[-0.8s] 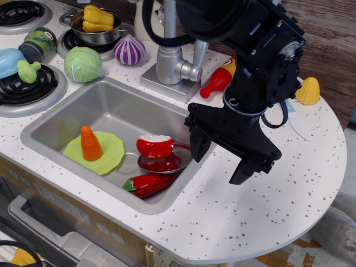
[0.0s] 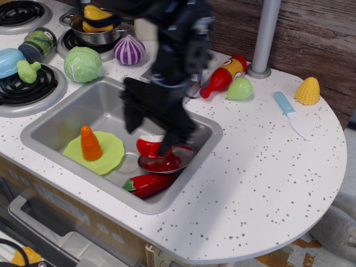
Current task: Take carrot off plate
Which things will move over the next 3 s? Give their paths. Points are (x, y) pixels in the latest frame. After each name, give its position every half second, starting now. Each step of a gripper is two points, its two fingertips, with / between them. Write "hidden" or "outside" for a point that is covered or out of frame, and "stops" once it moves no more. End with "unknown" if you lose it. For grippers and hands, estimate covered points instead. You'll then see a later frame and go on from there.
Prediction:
orange toy carrot: (91, 145) (91, 145) (91, 145) (90, 144) (92, 138) (98, 128) (111, 115)
black robot gripper: (130, 132)/(161, 155) (87, 124)/(112, 145) (74, 127)/(95, 147) (75, 133)/(91, 149) (81, 130)/(94, 145) (90, 122)/(101, 136) (103, 111)/(115, 124)

